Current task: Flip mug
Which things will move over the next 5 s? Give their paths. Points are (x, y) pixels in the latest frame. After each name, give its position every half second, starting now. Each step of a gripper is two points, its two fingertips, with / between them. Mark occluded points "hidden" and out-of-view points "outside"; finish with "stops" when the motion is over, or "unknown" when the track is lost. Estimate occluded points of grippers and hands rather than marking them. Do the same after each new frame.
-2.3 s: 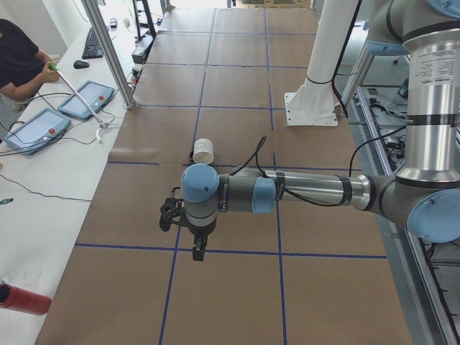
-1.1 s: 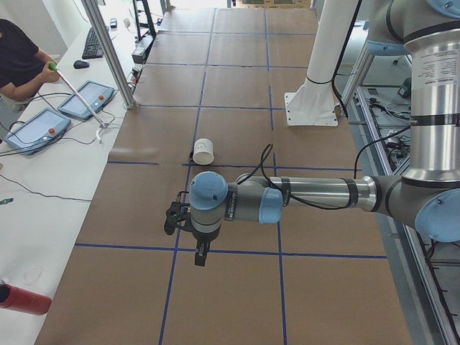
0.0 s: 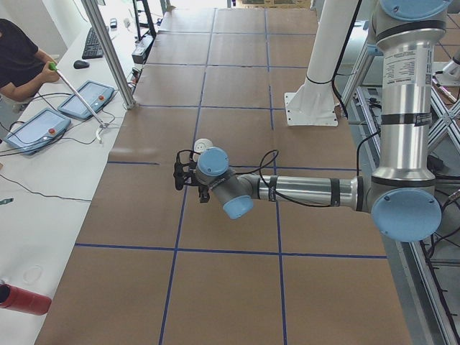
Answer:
white mug with black handle: (203, 151) (203, 151) (203, 151) (203, 151) (203, 151) (203, 151) (203, 151) (203, 151) (203, 150) (201, 143) (199, 135)
black robot gripper: (204, 201)/(204, 193) (203, 183)/(203, 173) (203, 165)/(203, 154) (202, 149)/(202, 137) (204, 149)/(204, 136) (205, 148)/(205, 136) (205, 147)/(206, 135) (207, 147)/(208, 137) (208, 146)/(211, 140) (206, 139)/(210, 134) (204, 132)/(208, 126)

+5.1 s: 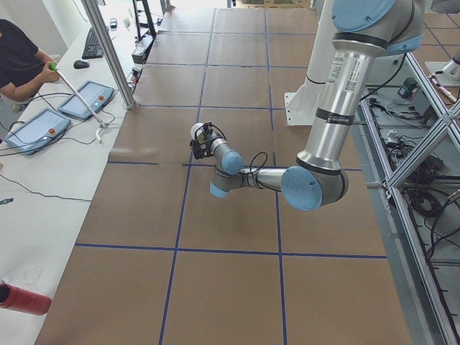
white mug with black handle: (199, 134) (199, 120) (199, 106) (203, 102) (208, 101) (213, 101) (213, 101) (213, 101) hidden hidden hidden
black robot gripper: (204, 130)/(208, 124) (203, 117)/(206, 111) (202, 104)/(203, 98) (206, 99)/(206, 94) (210, 98)/(211, 93) (215, 96)/(215, 91) (215, 97)/(216, 91) (215, 98)/(216, 91) (203, 108)/(204, 101) (185, 124)/(184, 118) (167, 140)/(165, 134)

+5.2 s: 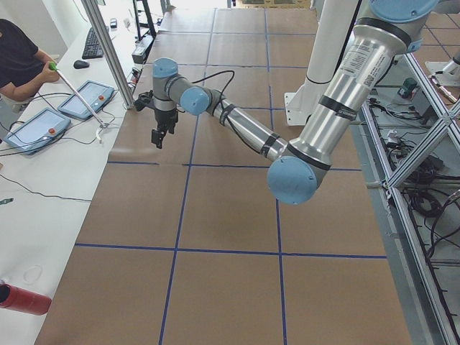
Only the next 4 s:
black robot gripper: (158, 147)/(155, 142) (153, 188)/(149, 183) (147, 230)/(143, 225) (143, 264)/(137, 259) (144, 263)/(139, 258) stops

